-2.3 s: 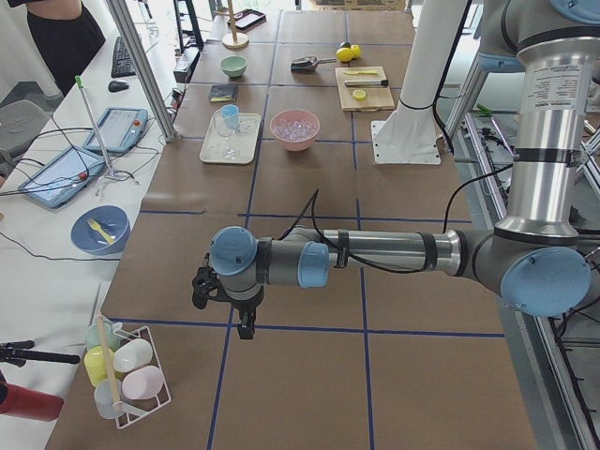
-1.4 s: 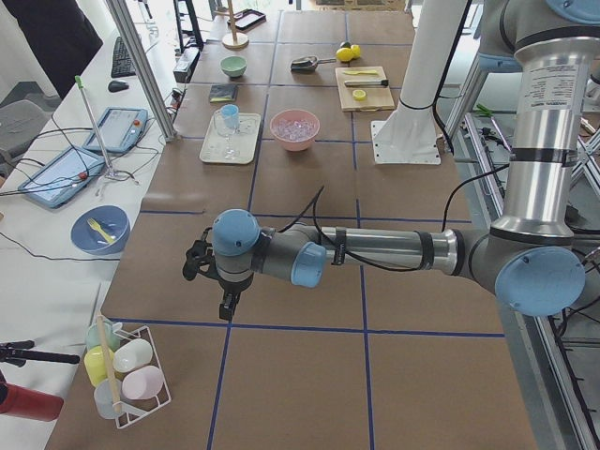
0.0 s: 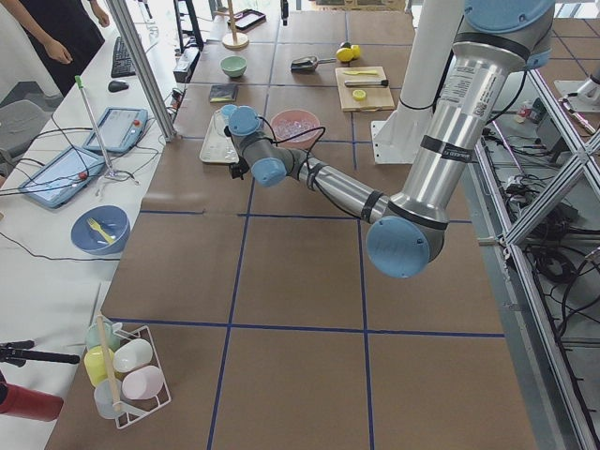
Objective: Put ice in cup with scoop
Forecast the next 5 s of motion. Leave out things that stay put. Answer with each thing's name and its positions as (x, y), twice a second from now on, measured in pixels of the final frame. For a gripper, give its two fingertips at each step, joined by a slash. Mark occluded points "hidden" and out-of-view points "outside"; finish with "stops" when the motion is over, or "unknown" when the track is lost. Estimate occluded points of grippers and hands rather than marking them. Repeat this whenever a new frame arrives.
metal scoop: (308, 64) (308, 64) (308, 64) (308, 64) (308, 64) (308, 64) (308, 64) (305, 60) (300, 55) (295, 49) (290, 42)
robot's left gripper: (243, 177)/(266, 167) (255, 164)/(279, 158) (257, 160)/(281, 156) (259, 157)/(283, 153) (262, 158)/(286, 154) (261, 160)/(285, 156) (262, 160)/(286, 157) (262, 160)/(286, 157) (262, 159)/(285, 156) stops
robot's right gripper: (286, 24)/(285, 18) (293, 32)/(292, 26) (304, 41)/(304, 35) (317, 52)/(317, 44) (325, 63)/(324, 54) (327, 65)/(326, 57) (327, 66)/(327, 59) (327, 65)/(327, 62) (322, 60)/(322, 58) (306, 37)/(304, 35) (298, 27)/(295, 24)

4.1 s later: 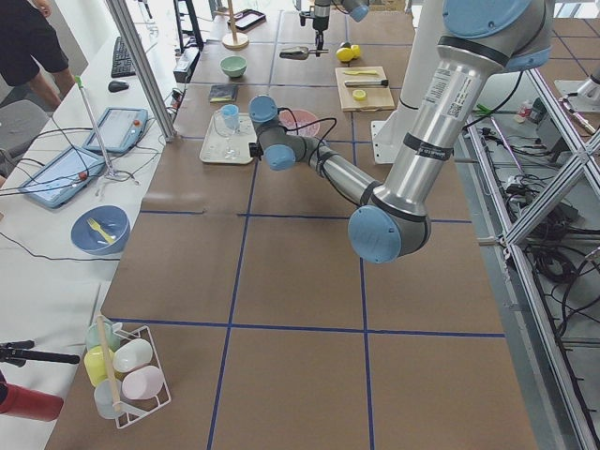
metal scoop: (299, 53) (293, 47) (288, 40) (282, 34) (283, 43) (285, 53) (286, 62) (289, 72) (292, 81) (296, 90) (299, 98)
robot's left gripper: (261, 158)/(285, 155) (260, 156)/(284, 154) (260, 155)/(284, 153) (260, 156)/(284, 153) (260, 157)/(283, 154) (265, 156)/(289, 154) (277, 161)/(300, 159) (287, 161)/(308, 159) (287, 158)/(309, 157) stops
robot's right gripper: (318, 55)/(318, 53) (302, 31)/(300, 29) (296, 27)/(294, 25) (297, 34)/(294, 31) (294, 37)/(291, 35) (299, 48)/(296, 46) (299, 45)/(295, 44) (302, 57)/(298, 56) (303, 59)/(298, 58) (303, 65)/(298, 64) (307, 69)/(302, 69)

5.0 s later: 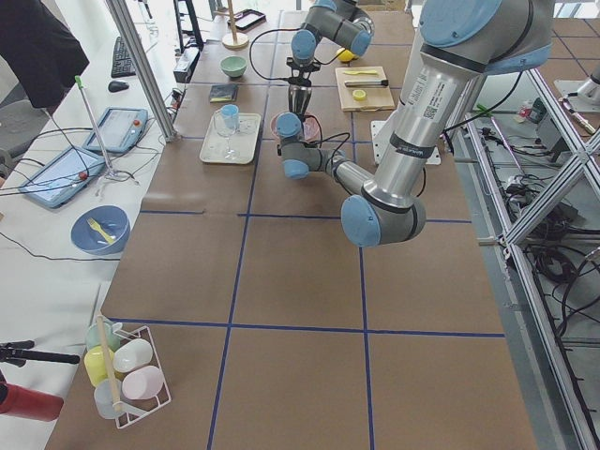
metal scoop: (299, 98) (298, 99) (297, 100) (299, 104) (301, 108) (303, 112) (303, 113) (302, 116) (300, 119) (299, 117) (298, 114)
robot's right gripper: (307, 69)/(302, 68) (307, 70)/(303, 69) (305, 68)/(301, 68) (304, 71)/(299, 71) (308, 76)/(304, 75) (308, 77)/(303, 77) (307, 79)/(302, 79) (306, 82)/(301, 81) (303, 88)/(299, 87) (301, 92)/(296, 92) (299, 96)/(295, 95)

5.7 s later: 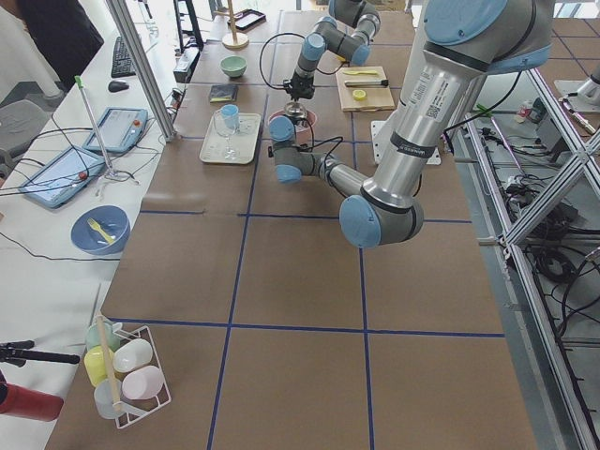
metal scoop: (295, 110) (295, 110) (295, 110) (294, 109) (288, 101) (274, 83) (261, 66) (252, 68) (245, 77) (243, 83) (244, 86)
robot's left gripper: (279, 157)/(300, 156) (276, 157)/(298, 156) (273, 157)/(295, 156) (272, 157)/(294, 156) (271, 160)/(293, 158) (256, 168)/(279, 165) (226, 186)/(250, 181) (199, 223)/(224, 211) (182, 240)/(207, 224) (187, 253)/(210, 234) (192, 262)/(213, 241)
robot's right gripper: (297, 99)/(292, 98) (297, 102)/(293, 101) (298, 105)/(294, 104) (299, 107)/(294, 106) (294, 99)/(290, 98) (287, 81)/(283, 80) (277, 61)/(273, 59) (271, 62)/(268, 60) (266, 69)/(263, 67) (266, 76)/(263, 73) (267, 76)/(264, 73)

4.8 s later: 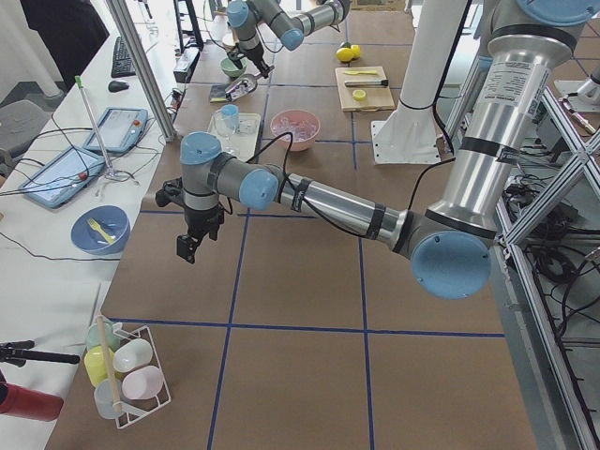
metal scoop: (244, 85) (244, 86) (245, 86) (246, 86) (247, 86) (247, 86) (246, 68) (250, 54) (261, 45) (272, 36) (282, 35)
robot's left gripper: (191, 261)/(212, 240) (192, 262)/(213, 241) (192, 262)/(213, 241) (192, 261)/(213, 241) (191, 260)/(212, 240) (190, 259)/(211, 238) (189, 255)/(211, 235) (209, 276)/(228, 253) (225, 299)/(242, 273) (226, 303)/(238, 273) (232, 311)/(241, 279)
robot's right gripper: (267, 76)/(265, 74) (267, 76)/(264, 73) (269, 75)/(267, 72) (270, 74)/(268, 71) (271, 74)/(269, 71) (271, 74)/(269, 70) (271, 66)/(269, 62) (275, 40)/(274, 37) (287, 25)/(286, 22) (297, 30)/(296, 27) (303, 35)/(302, 33)

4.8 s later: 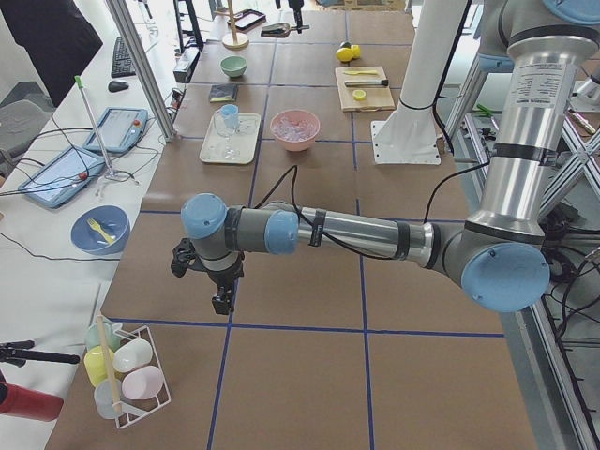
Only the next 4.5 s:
metal scoop: (279, 30) (288, 45) (295, 56) (298, 59) (301, 63) stops
robot's left gripper: (230, 309)/(240, 277) (232, 313)/(241, 280) (232, 313)/(241, 281) (232, 313)/(241, 281) (232, 314)/(240, 281) (231, 313)/(240, 281) (231, 313)/(240, 281) (231, 313)/(240, 280) (232, 314)/(241, 282) (251, 335)/(258, 300)
robot's right gripper: (301, 32)/(300, 30) (308, 47)/(308, 45) (315, 60)/(315, 58) (319, 63)/(319, 61) (322, 65)/(322, 63) (323, 65)/(323, 63) (320, 65)/(320, 57) (303, 44)/(303, 36) (297, 25)/(294, 17) (297, 20)/(295, 12)

